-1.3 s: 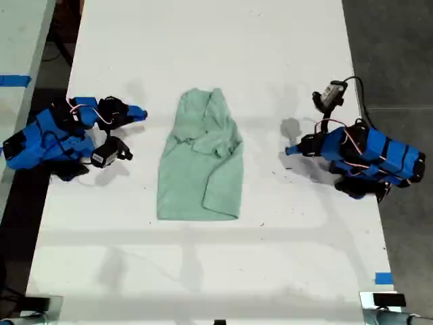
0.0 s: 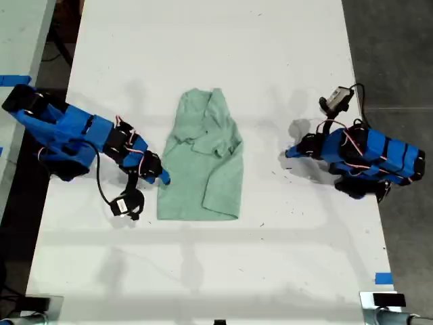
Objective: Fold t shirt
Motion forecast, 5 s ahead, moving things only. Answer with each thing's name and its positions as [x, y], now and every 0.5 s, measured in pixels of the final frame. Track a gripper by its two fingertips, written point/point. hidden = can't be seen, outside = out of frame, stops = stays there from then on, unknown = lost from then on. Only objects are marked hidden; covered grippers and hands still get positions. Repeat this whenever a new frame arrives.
left gripper: [169, 183]/[153, 182] [168, 188]/[152, 188] [153, 188]/[150, 188] [166, 176]/[163, 177] [192, 169]/[181, 170] [201, 152]/[185, 153] [150, 109]/[147, 114] [150, 113]/[148, 116] stops

